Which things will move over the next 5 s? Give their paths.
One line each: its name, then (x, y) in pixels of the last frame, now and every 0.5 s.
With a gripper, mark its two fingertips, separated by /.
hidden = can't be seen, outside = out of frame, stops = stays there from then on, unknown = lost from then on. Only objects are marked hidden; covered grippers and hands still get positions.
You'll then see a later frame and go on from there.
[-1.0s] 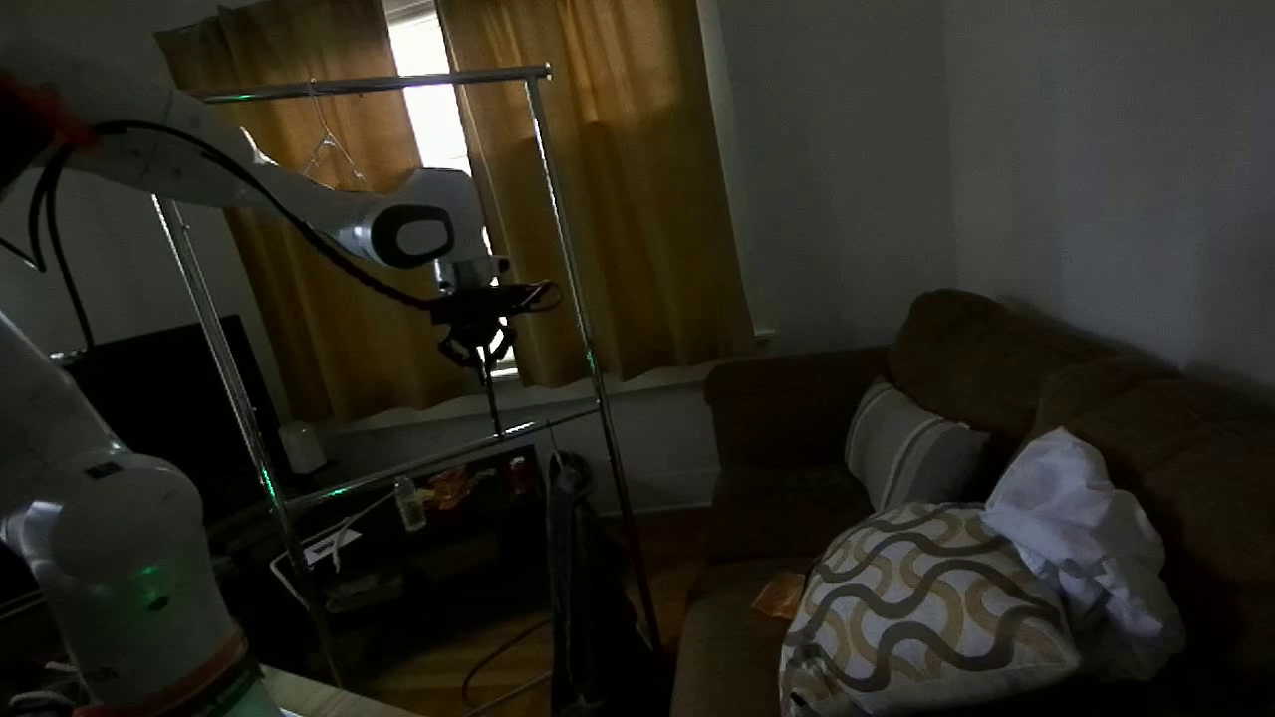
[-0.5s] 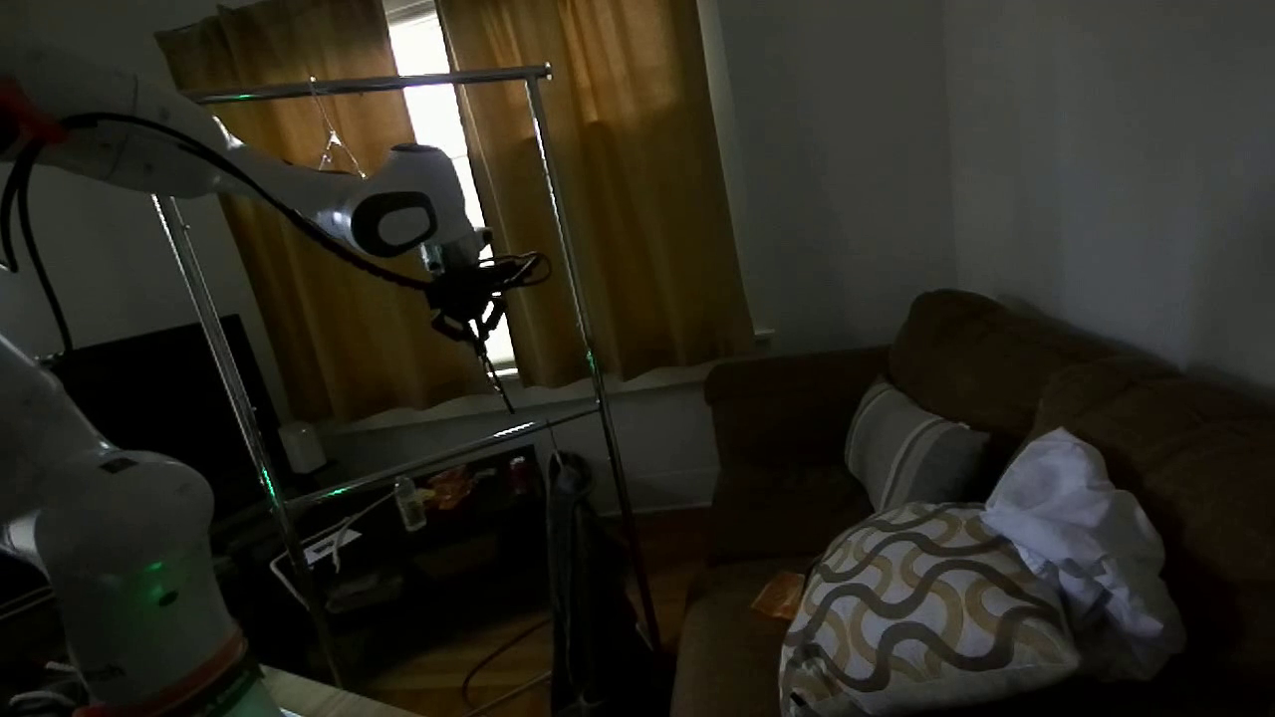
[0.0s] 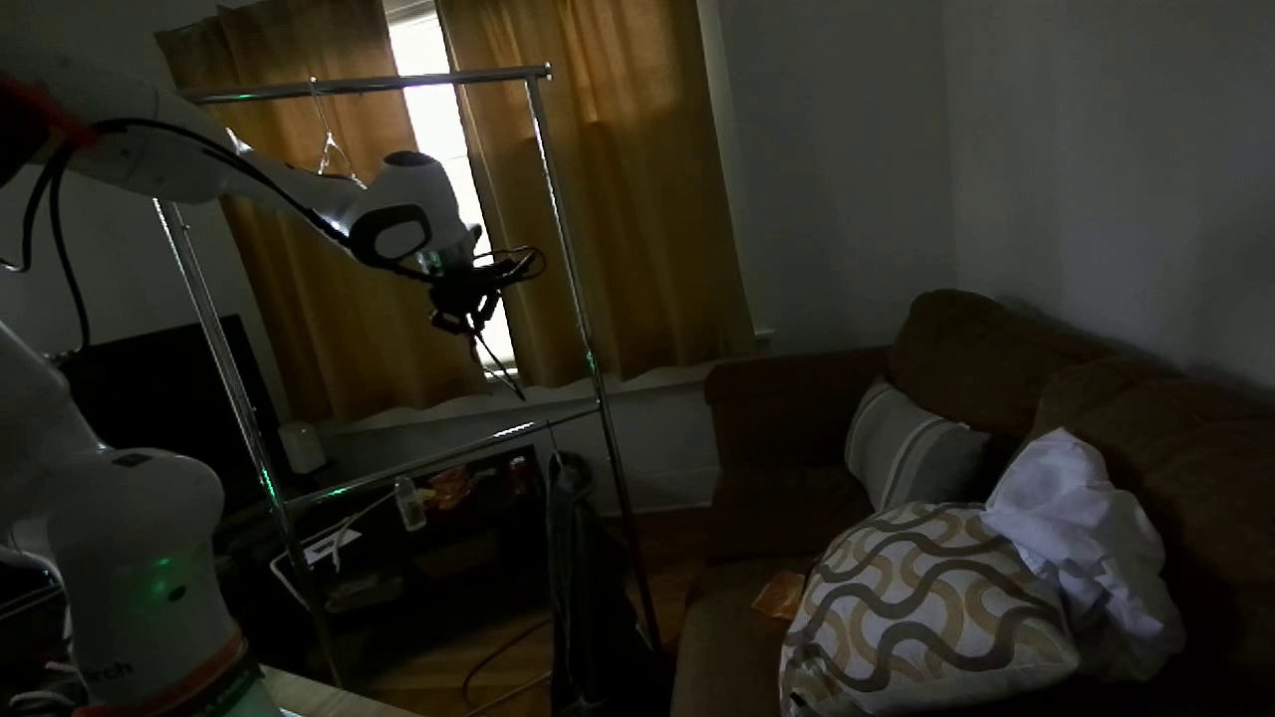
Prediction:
black clothes hanger: (496, 363) (492, 340) (484, 311) (470, 274) (454, 233) (457, 206) (457, 200) (452, 195) (456, 185) (456, 181) (450, 175)
gripper: (481, 341)/(477, 343) (482, 325)/(479, 327) (476, 289)/(472, 290) (454, 240)/(450, 241) (436, 201)/(432, 202) (435, 171)/(432, 173) (436, 168)/(433, 169) (430, 160)/(427, 162) (434, 143)/(431, 144) (432, 141)/(429, 142) (425, 133)/(422, 135)

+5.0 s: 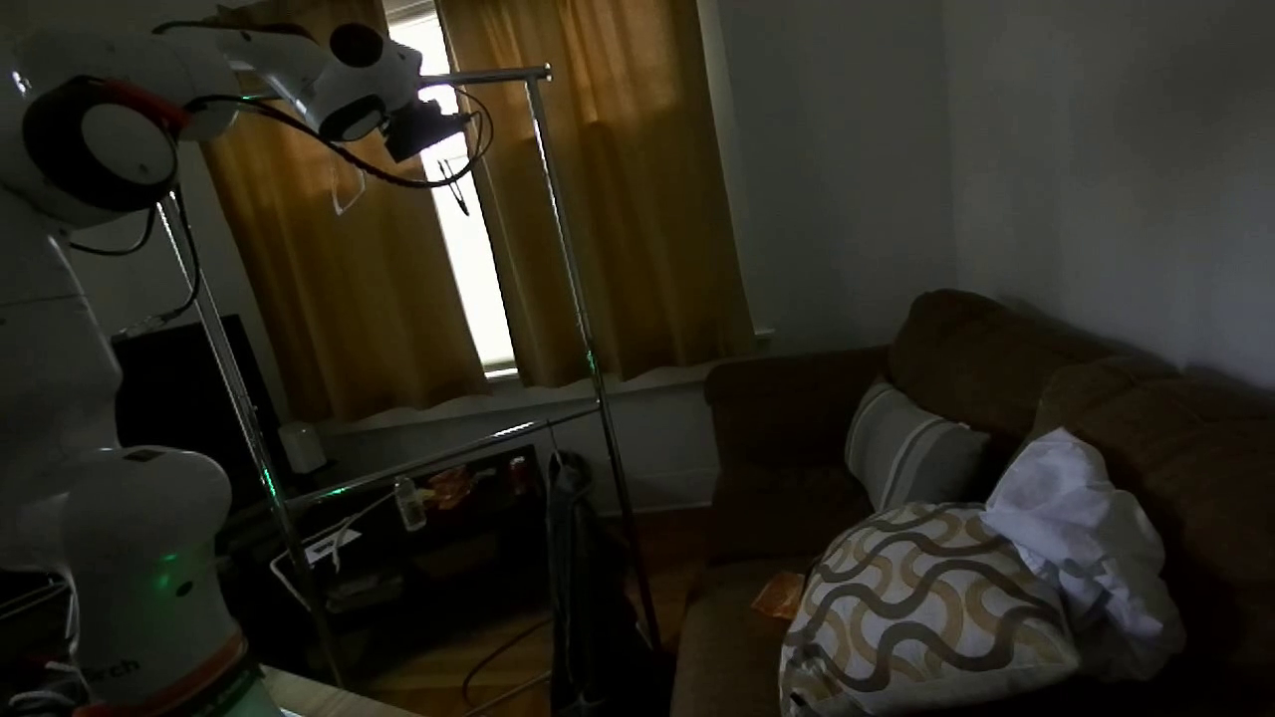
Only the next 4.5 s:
black clothes hanger: (450, 175) (441, 175) (422, 172) (411, 168) (403, 164) (396, 160) stops
gripper: (425, 133)/(422, 135) (423, 137)/(419, 139) (412, 145)/(409, 146) (404, 145)/(397, 147) (425, 137)/(396, 149) (429, 125)/(390, 142) (421, 120)/(379, 137) (418, 110)/(373, 129) (418, 93)/(371, 115) (412, 71)/(363, 94)

